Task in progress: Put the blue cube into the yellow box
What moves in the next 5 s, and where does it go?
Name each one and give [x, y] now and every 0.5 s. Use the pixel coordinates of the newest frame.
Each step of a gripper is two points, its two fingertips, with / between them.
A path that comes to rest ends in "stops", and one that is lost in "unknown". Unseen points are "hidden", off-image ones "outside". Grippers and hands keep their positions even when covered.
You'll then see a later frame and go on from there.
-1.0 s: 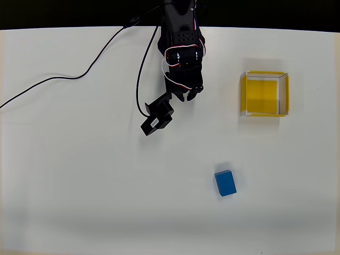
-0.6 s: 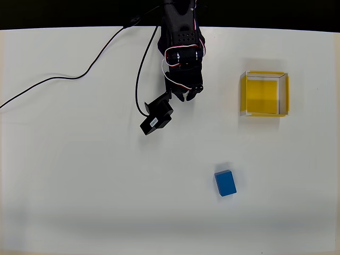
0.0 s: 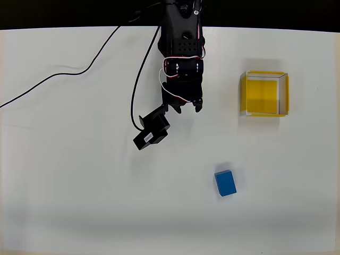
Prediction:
blue cube: [225, 183] [225, 183] [225, 183] [225, 183] [225, 183] [224, 184] [223, 185] [234, 181] [260, 155] [278, 121] [273, 104]
black robot gripper: [180, 113]/[197, 112] [175, 153]/[203, 148] [183, 185]/[215, 176] [201, 195]/[232, 187] [208, 193]/[236, 186] [211, 191]/[234, 185] [213, 188]/[232, 184] [225, 186]/[243, 179] [251, 163]/[269, 151] [269, 129]/[285, 116] [265, 110]/[280, 98]

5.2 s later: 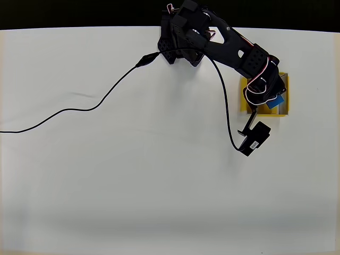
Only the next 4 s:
blue cube: [272, 98] [268, 94] hidden [266, 88] stops
black robot gripper: [263, 104]/[278, 92] [260, 99]/[275, 88] [262, 103]/[277, 92] [235, 141]/[242, 137] [215, 137]/[220, 134] [198, 119]/[203, 118] [185, 105]/[189, 104] [185, 103]/[188, 102] [184, 101]/[188, 100]

